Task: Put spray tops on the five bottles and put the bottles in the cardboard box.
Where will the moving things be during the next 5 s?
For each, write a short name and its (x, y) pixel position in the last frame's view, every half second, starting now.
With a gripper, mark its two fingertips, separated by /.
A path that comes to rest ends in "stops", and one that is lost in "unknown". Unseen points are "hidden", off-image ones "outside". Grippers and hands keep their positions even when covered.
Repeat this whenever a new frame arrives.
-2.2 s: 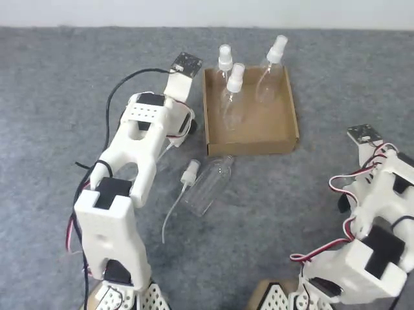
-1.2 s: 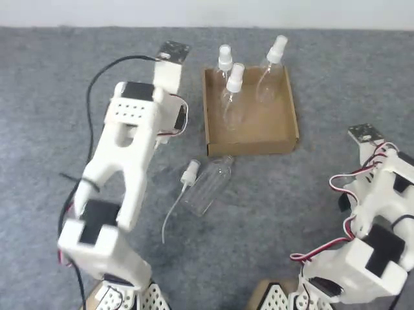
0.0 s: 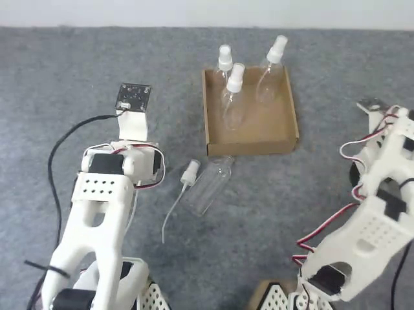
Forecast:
clear plastic bottle: hidden hidden hidden hidden (191, 184) (189, 184) (189, 183) (188, 178) (189, 174) (190, 171) (191, 171)
white spray top with tube: (137, 186) (137, 185) (134, 180) (125, 153) (121, 105) (135, 98) (146, 113) (164, 132) (171, 140) (179, 149) (182, 153)
white spray top with tube: (182, 192) (182, 192) (182, 192) (182, 192) (182, 192) (182, 192) (179, 191) (169, 188) (165, 182) (161, 177) (160, 176)
left gripper: (134, 163)/(146, 165) (134, 161)/(146, 163) (131, 153)/(145, 153) (118, 114)/(135, 110) (97, 70)/(113, 63) (110, 67)/(124, 59) (123, 84)/(137, 78) (142, 102)/(157, 99) (146, 109)/(166, 108) (149, 116)/(174, 117) (148, 116)/(175, 119)
right gripper: (353, 180)/(375, 163) (356, 174)/(378, 158) (335, 168)/(358, 152) (228, 167)/(252, 150) (173, 190)/(195, 168) (170, 192)/(193, 169) (170, 189)/(193, 166) (169, 176)/(192, 156) (168, 171)/(191, 151) (168, 165)/(189, 145) (169, 166)/(190, 146)

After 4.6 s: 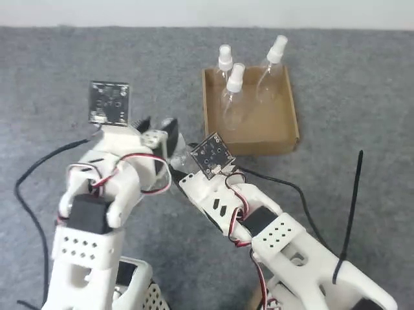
clear plastic bottle: (190, 170) (191, 171) (191, 172) (194, 170) (209, 153) (223, 113) (193, 125) (209, 130) (241, 116) (266, 103) (266, 104)
white spray top with tube: (180, 150) (182, 153) (183, 156) (187, 153) (204, 134) (221, 92) (188, 105) (205, 112) (241, 101) (269, 90) (269, 91)
left gripper: (149, 117)/(176, 119) (148, 116)/(175, 119) (147, 115)/(174, 119) (143, 119)/(163, 121) (122, 116)/(143, 117) (151, 139)/(180, 145) (159, 142)/(195, 166) (160, 142)/(203, 158) (149, 140)/(177, 146) (138, 138)/(148, 137) (138, 138)/(148, 137)
right gripper: (168, 164)/(189, 144) (169, 166)/(191, 146) (170, 168)/(192, 149) (173, 165)/(196, 146) (189, 148)/(216, 135) (203, 105)/(234, 96) (173, 123)/(202, 109) (186, 124)/(216, 111) (223, 106)/(252, 98) (253, 89)/(281, 86) (253, 90)/(281, 87)

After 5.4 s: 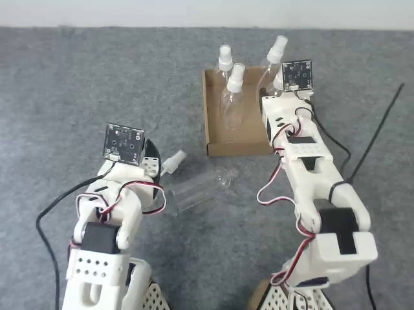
left gripper: (138, 139)/(148, 138) (138, 139)/(148, 138) (138, 139)/(148, 138) (138, 139)/(148, 138) (138, 139)/(148, 138) (138, 139)/(148, 138) (138, 139)/(148, 138) (138, 139)/(148, 138) (138, 139)/(148, 138) (115, 139)/(125, 138) (81, 135)/(91, 134)
right gripper: (261, 89)/(289, 87) (261, 88)/(289, 86) (261, 88)/(289, 86) (261, 88)/(289, 86) (263, 87)/(291, 85) (266, 85)/(297, 84) (267, 85)/(305, 84) (270, 72)/(320, 71) (259, 70)/(315, 64) (215, 131)/(263, 114) (183, 187)/(215, 165)

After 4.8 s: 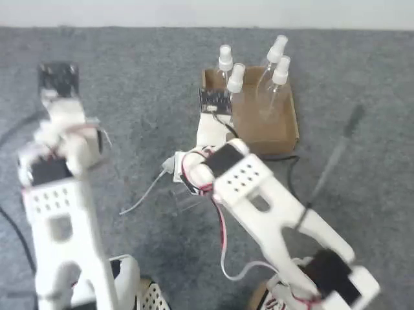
clear plastic bottle: (202, 189) (202, 189) (202, 189) (230, 181) hidden hidden (365, 192) stops
white spray top with tube: (160, 176) (160, 176) (160, 176) (160, 176) (160, 176) (160, 176) (160, 176) (153, 173) (144, 168) (148, 188) (153, 207)
left gripper: (82, 139)/(92, 138) (80, 129)/(90, 128) (77, 119)/(87, 118) (77, 119)/(87, 118) (110, 123)/(121, 125) (146, 136)/(159, 141) (164, 148)/(178, 155) (158, 147)/(171, 154) (148, 144)/(159, 149) (151, 163)/(164, 166) (153, 178)/(168, 181)
right gripper: (183, 186)/(216, 163) (183, 189)/(213, 169) (184, 192)/(211, 174) (213, 185)/(232, 167) (265, 181)/(288, 167) (317, 193)/(343, 176) (341, 208)/(364, 186) (345, 209)/(367, 187) stops

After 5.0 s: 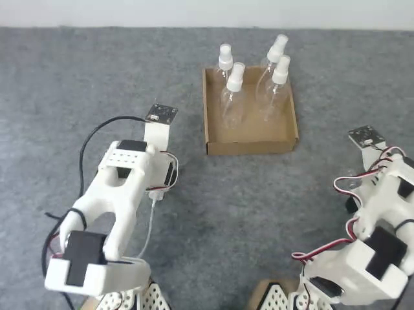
white spray top with tube: (153, 207) (149, 206) (148, 204) (149, 194) (149, 186) (151, 189) (153, 191) (154, 193) (155, 194) (153, 193) (144, 184)
left gripper: (153, 178)/(168, 181) (152, 176)/(167, 180) (152, 178)/(165, 181) (150, 168)/(162, 171) (148, 161)/(161, 163) (150, 163)/(163, 165) (152, 165)/(164, 168) (154, 167)/(166, 170) (155, 169)/(167, 171) (152, 166)/(165, 168) (142, 153)/(156, 153)
right gripper: (347, 209)/(369, 187) (348, 210)/(370, 188) (349, 211)/(371, 189) (349, 211)/(371, 189) (350, 209)/(372, 188) (351, 203)/(373, 183) (352, 197)/(374, 177) (354, 190)/(376, 172) (358, 183)/(379, 166) (347, 182)/(370, 165) (304, 167)/(330, 154)

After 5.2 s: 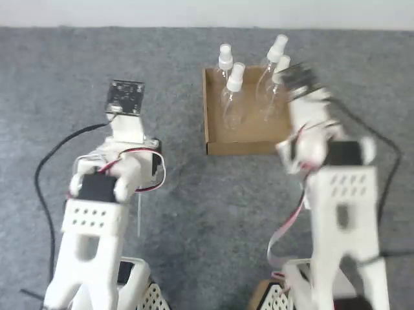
clear plastic bottle: hidden hidden hidden (191, 194) (195, 196) (196, 186) stops
white spray top with tube: (140, 181) (113, 116) (131, 103) (152, 116) (165, 129) (173, 141) (182, 152) (188, 162) (186, 162) (187, 164) (189, 167)
left gripper: (138, 148)/(153, 147) (94, 86)/(115, 81) (105, 67)/(124, 61) (129, 84)/(147, 77) (146, 96)/(164, 91) (154, 108)/(170, 105) (166, 121)/(183, 121) (167, 128)/(186, 130) (147, 112)/(170, 115) (155, 114)/(174, 118) (155, 124)/(169, 129)
right gripper: (287, 161)/(314, 149) (182, 185)/(204, 165) (174, 191)/(195, 170) (173, 198)/(194, 176) (175, 200)/(196, 178) (173, 185)/(191, 160) (175, 187)/(194, 160) (177, 185)/(196, 160) (175, 178)/(196, 159) stops

